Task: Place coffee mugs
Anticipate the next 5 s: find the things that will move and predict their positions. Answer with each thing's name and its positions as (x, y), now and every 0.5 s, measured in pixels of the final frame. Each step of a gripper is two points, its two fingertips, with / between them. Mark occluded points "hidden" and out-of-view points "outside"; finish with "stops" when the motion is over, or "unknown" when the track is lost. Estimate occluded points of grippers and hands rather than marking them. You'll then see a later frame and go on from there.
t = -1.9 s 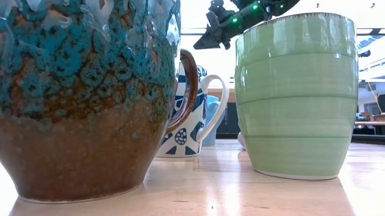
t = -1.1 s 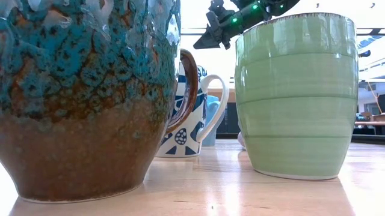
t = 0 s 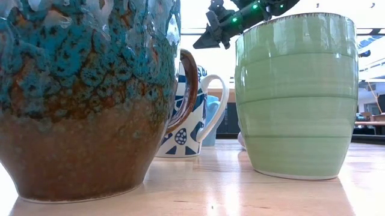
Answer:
robot's left gripper: (149, 69)/(149, 68) (154, 67)/(154, 66) (153, 67)/(153, 68) (152, 68)/(152, 68) (154, 67)/(154, 67) (153, 55)/(153, 56) (160, 42)/(160, 41) (153, 48)/(151, 46) (123, 54)/(116, 47) (65, 17)/outside outside
robot's right gripper: (193, 45)/(194, 46) (193, 45)/(194, 46) (192, 44)/(194, 46) (192, 44)/(193, 45) (192, 44)/(193, 45) (192, 44)/(193, 45) (197, 52)/(198, 53) (207, 30)/(208, 31) (203, 29)/(204, 30) (207, 37)/(207, 39) (206, 45)/(207, 46)

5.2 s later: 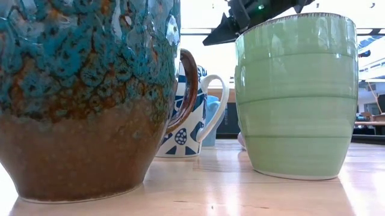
robot's left gripper: outside outside outside outside outside outside outside outside (11, 27)/(9, 26) (124, 36)/(124, 35) (155, 33)/(155, 33)
robot's right gripper: (203, 43)/(204, 43) (201, 41)/(202, 42) (203, 44)/(203, 44) (202, 42)/(203, 43) (202, 41)/(202, 42) (201, 40)/(202, 41) (201, 40)/(201, 41) (201, 41)/(202, 41) (210, 44)/(210, 45) (218, 45)/(218, 46) (221, 54)/(222, 55)

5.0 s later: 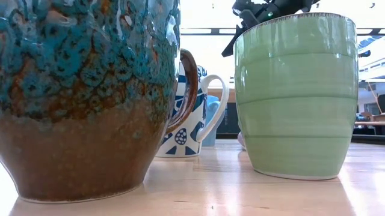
robot's left gripper: (155, 33)/(155, 33) (146, 52)/(146, 52) (145, 61)/(144, 60) (145, 63)/(144, 62) (145, 61)/(139, 60) (160, 43)/(156, 43) (175, 43)/(178, 42) (185, 39)/(187, 39) (164, 42)/(166, 40) (144, 55)/(147, 55) (138, 59)/(143, 60)
robot's right gripper: (221, 54)/(222, 55) (218, 49)/(218, 49) (215, 44)/(215, 44) (215, 43)/(215, 44) (215, 44)/(215, 44) (215, 43)/(215, 44) (213, 42)/(214, 43) (207, 44)/(208, 45) (194, 45)/(194, 46) (179, 55)/(180, 56) (174, 66)/(175, 67)

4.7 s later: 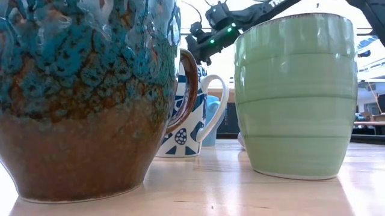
robot's left gripper: (140, 58)/(144, 59) (136, 60)/(141, 61) (133, 60)/(139, 62) (130, 57)/(135, 58) (126, 45)/(131, 44) (130, 47)/(134, 44) (138, 67)/(142, 66) (148, 68)/(151, 69) (151, 64)/(156, 64) (156, 59)/(159, 59) (154, 61)/(155, 61)
robot's right gripper: (177, 62)/(178, 63) (172, 66)/(173, 67) (165, 58)/(166, 59) (172, 70)/(173, 71) (161, 66)/(163, 67) (156, 56)/(157, 57) (168, 65)/(169, 66) stops

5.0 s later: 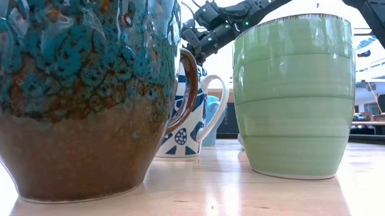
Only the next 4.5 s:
robot's left gripper: (154, 61)/(155, 61) (152, 61)/(152, 61) (143, 59)/(143, 58) (140, 61)/(141, 61) (138, 62)/(140, 62) (134, 63)/(138, 63) (129, 60)/(132, 60) (127, 49)/(129, 47) (126, 47)/(126, 47) (117, 46)/(114, 45)
robot's right gripper: (169, 67)/(170, 68) (168, 66)/(169, 67) (162, 60)/(163, 61) (162, 60)/(163, 61) (162, 60)/(163, 62) (163, 61)/(164, 63) (164, 63)/(164, 64) (177, 58)/(177, 60) (171, 50)/(171, 51) (175, 49)/(174, 50)

